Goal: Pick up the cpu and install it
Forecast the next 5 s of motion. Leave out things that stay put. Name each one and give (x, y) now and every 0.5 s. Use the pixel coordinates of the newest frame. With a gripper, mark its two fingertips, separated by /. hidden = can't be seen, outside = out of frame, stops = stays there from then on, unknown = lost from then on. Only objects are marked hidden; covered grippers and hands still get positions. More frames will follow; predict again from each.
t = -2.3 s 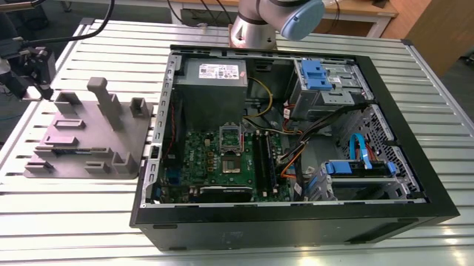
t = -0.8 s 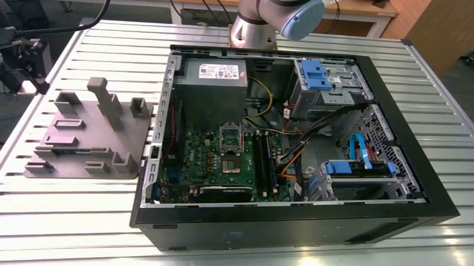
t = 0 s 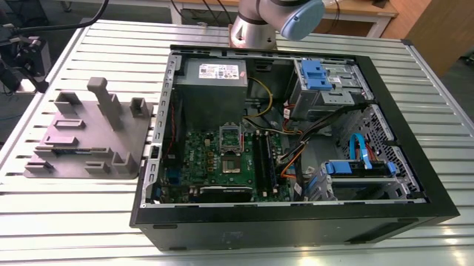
square silver CPU chip: (27, 86) (26, 86) (26, 85) (26, 84) (26, 83) (23, 80) (20, 76) (17, 73) (14, 69) (11, 66) (7, 61)
gripper: (48, 96)/(25, 96) (48, 96)/(25, 96) (50, 96)/(27, 96) (49, 95)/(27, 95) (48, 93)/(25, 93) (45, 90)/(22, 90) (43, 87)/(19, 87) (40, 84)/(17, 83) (38, 80)/(14, 80) (35, 77)/(11, 77) (32, 74)/(8, 73)

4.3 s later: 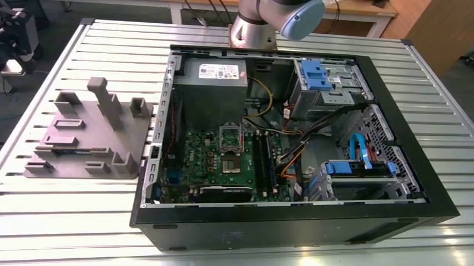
square silver CPU chip: (12, 67) (9, 63) (6, 59) (3, 55) (8, 55) (12, 55) (18, 55) (25, 56) (29, 56) (32, 56) (35, 56)
gripper: (36, 78)/(12, 78) (33, 75)/(9, 75) (31, 71)/(5, 71) (28, 68)/(2, 67) (27, 66)/(1, 66) (31, 66)/(6, 66) (42, 67)/(16, 66) (49, 67)/(23, 66) (51, 67)/(26, 66) (53, 67)/(28, 66) (57, 67)/(31, 66)

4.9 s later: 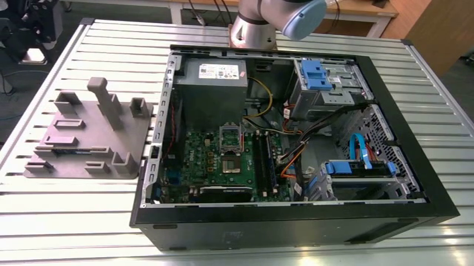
square silver CPU chip: (34, 56) (39, 56) (43, 56) (48, 57) (52, 57) (58, 58) (65, 58) (70, 59) stops
gripper: (56, 67)/(31, 66) (60, 67)/(34, 66) (64, 67)/(39, 67) (70, 67)/(45, 67) (76, 67)/(51, 67) (77, 69)/(52, 68) (83, 69)/(58, 68) (90, 69)/(65, 69) stops

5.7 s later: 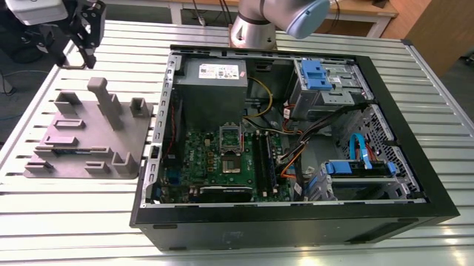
square silver CPU chip: (75, 60) (81, 60) (87, 61) (92, 61) (95, 61) (97, 61) (98, 61) (100, 61) (102, 62) stops
gripper: (93, 71)/(68, 70) (99, 71)/(75, 70) (106, 71)/(81, 70) (109, 72)/(85, 71) (112, 72)/(88, 71) (114, 72)/(90, 71) (116, 72)/(91, 71) (117, 72)/(92, 71) (119, 72)/(95, 71) (121, 72)/(96, 71) (121, 75)/(96, 74)

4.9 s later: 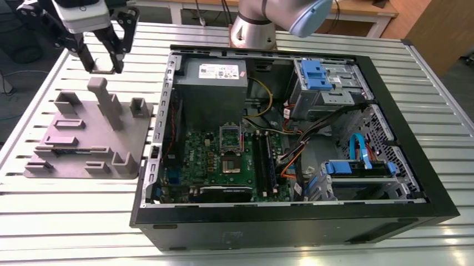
square silver CPU chip: (103, 65) (108, 66) (113, 67) (118, 67) (123, 68) (127, 69) (130, 71) (132, 75) (138, 76) (146, 76) (154, 77)
gripper: (121, 75)/(96, 74) (124, 76)/(100, 75) (130, 76)/(105, 75) (135, 77)/(111, 76) (139, 77)/(115, 76) (144, 77)/(120, 76) (146, 80)/(122, 79) (148, 83)/(123, 82) (154, 84)/(129, 83) (161, 84)/(137, 83) (169, 85)/(145, 83)

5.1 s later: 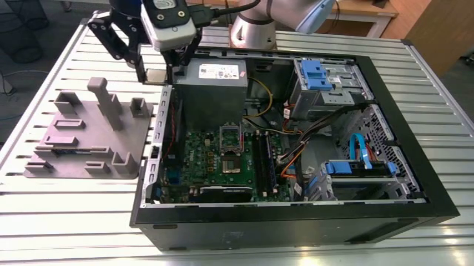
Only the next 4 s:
square silver CPU chip: (156, 77) (162, 78) (169, 78) (170, 83) (172, 86) (178, 88) (184, 89) (194, 90) (203, 91)
gripper: (170, 85)/(146, 83) (178, 85)/(154, 84) (183, 86)/(159, 85) (184, 91)/(159, 90) (186, 94)/(161, 92) (191, 95)/(167, 94) (199, 96)/(174, 95) (208, 97)/(184, 96) (216, 97)/(193, 97)

